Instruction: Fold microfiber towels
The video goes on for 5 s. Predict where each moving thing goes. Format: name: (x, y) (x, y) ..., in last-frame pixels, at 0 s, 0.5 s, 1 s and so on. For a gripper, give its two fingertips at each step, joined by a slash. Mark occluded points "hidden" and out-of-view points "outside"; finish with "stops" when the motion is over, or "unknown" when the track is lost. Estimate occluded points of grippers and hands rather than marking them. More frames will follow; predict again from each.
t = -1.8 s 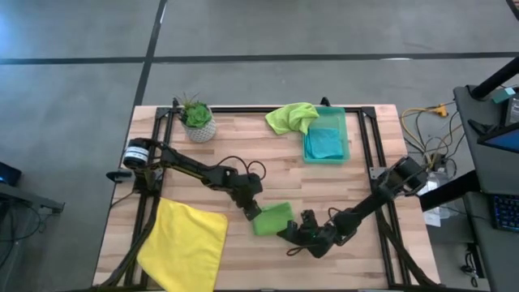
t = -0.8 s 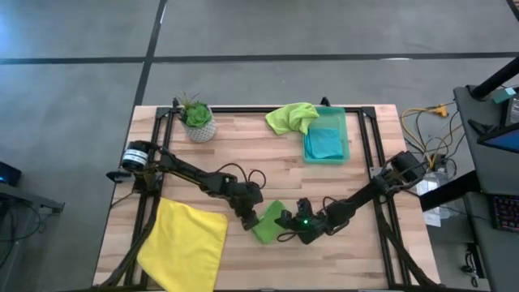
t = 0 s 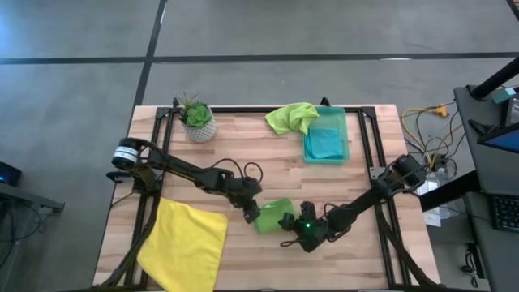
robot's right gripper: (281, 224)/(288, 227) (281, 225)/(289, 227) (281, 225)/(289, 228) (278, 224)/(286, 228) (270, 217)/(276, 221) (266, 221)/(274, 226) (268, 226)/(276, 232) (270, 213)/(283, 222) (263, 218)/(276, 227) (269, 219)/(278, 225) (273, 219)/(277, 222)

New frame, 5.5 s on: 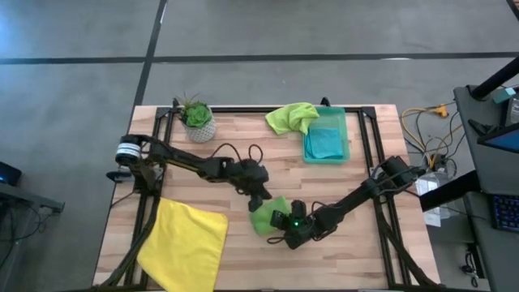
folded green towel: (270, 216) (272, 209) (294, 168) (327, 151) (330, 141) (331, 136) (329, 140) (326, 144) stops
robot's left gripper: (271, 197)/(271, 197) (270, 186)/(270, 191) (261, 186)/(261, 191) (261, 185)/(262, 190) (263, 178)/(265, 183) (266, 177)/(268, 182) stops
robot's right gripper: (274, 217)/(276, 217) (273, 210)/(274, 210) (293, 171)/(294, 171) (326, 153)/(326, 154) (336, 142)/(336, 143) (327, 140)/(328, 141) (324, 152)/(325, 152) (323, 153)/(330, 154) (325, 151)/(339, 152) (326, 146)/(333, 145) (329, 149)/(329, 149)

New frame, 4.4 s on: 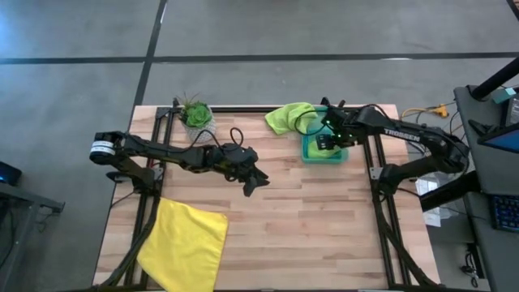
robot's right gripper: (327, 147)/(336, 145) (326, 143)/(326, 143) (336, 152)/(336, 152) (341, 160)/(341, 160) (341, 149)/(341, 149) (345, 154)/(345, 154) (341, 158)/(341, 158) (333, 160)/(333, 160) (321, 159)/(321, 159) (317, 152)/(317, 152) (338, 156)/(338, 156)

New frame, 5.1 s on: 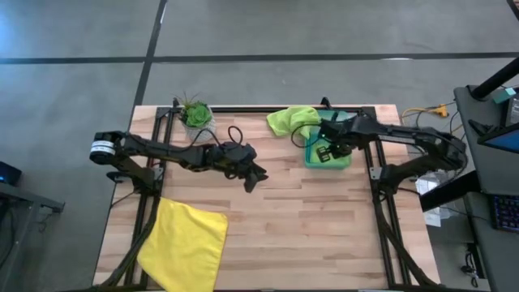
loose lime green towel: (294, 121) (294, 121) (294, 121) (294, 121) (294, 121) (294, 121) (293, 121) (291, 121) (285, 131) (281, 157) (283, 158)
robot's left gripper: (266, 172)/(268, 176) (269, 170)/(270, 175) (250, 170)/(250, 176) (245, 150)/(246, 156) (245, 151)/(246, 157) (245, 151)/(246, 157) (245, 151)/(246, 157) (245, 151)/(246, 157) (248, 146)/(249, 153) (268, 145)/(268, 152) (275, 133)/(277, 140)
robot's right gripper: (335, 155)/(335, 155) (331, 130)/(331, 130) (312, 141)/(313, 141) (304, 131)/(310, 137) (304, 134)/(310, 140) (303, 131)/(308, 135) (301, 130)/(305, 134) (303, 130)/(303, 130) (294, 128)/(294, 128) (293, 135)/(293, 135) (289, 134)/(289, 134)

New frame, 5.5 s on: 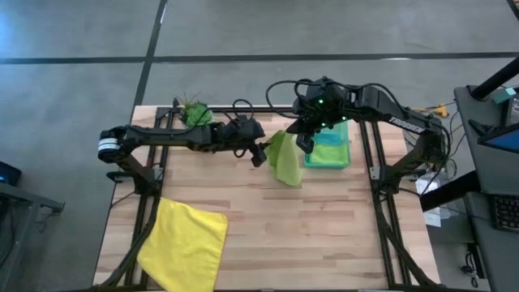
loose lime green towel: (284, 158) (285, 158) (286, 160) (285, 163) (284, 176) (277, 215) (280, 248) (296, 216) (300, 200) (296, 195) (293, 190)
robot's left gripper: (264, 135)/(269, 143) (259, 144)/(263, 151) (269, 152)/(271, 160) (264, 165)/(265, 165) (244, 167)/(244, 167) (227, 241)/(227, 241) (228, 230)/(228, 230) (238, 194)/(238, 194) (280, 170)/(281, 176) (278, 156)/(284, 168) (274, 170)/(277, 182)
robot's right gripper: (287, 132)/(287, 132) (289, 131)/(289, 131) (289, 132)/(289, 132) (292, 135)/(292, 135) (308, 155)/(308, 155) (331, 239)/(331, 239) (329, 228)/(329, 228) (320, 187)/(320, 187) (306, 160)/(306, 160) (296, 158)/(296, 158) (302, 161)/(302, 161)

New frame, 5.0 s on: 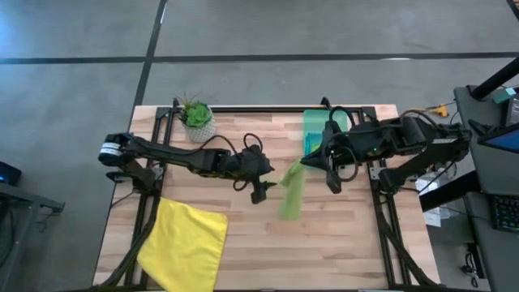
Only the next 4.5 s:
loose lime green towel: (293, 190) (295, 195) (297, 195) (298, 194) (299, 196) (291, 201) (282, 206) (306, 257) (332, 265) (312, 252)
robot's left gripper: (274, 170)/(277, 182) (281, 182)/(282, 193) (276, 189)/(276, 189) (281, 179)/(281, 188) (285, 198)/(284, 208) (282, 201)/(282, 202) (254, 210)/(254, 210) (222, 257)/(222, 257) (239, 235)/(239, 235) (269, 189)/(269, 189)
robot's right gripper: (302, 161)/(302, 161) (304, 172)/(304, 172) (308, 171)/(308, 171) (308, 172)/(308, 172) (308, 172)/(308, 172) (316, 173)/(316, 173) (324, 198)/(324, 198) (353, 253)/(353, 253) (340, 241)/(340, 241) (317, 203)/(317, 203)

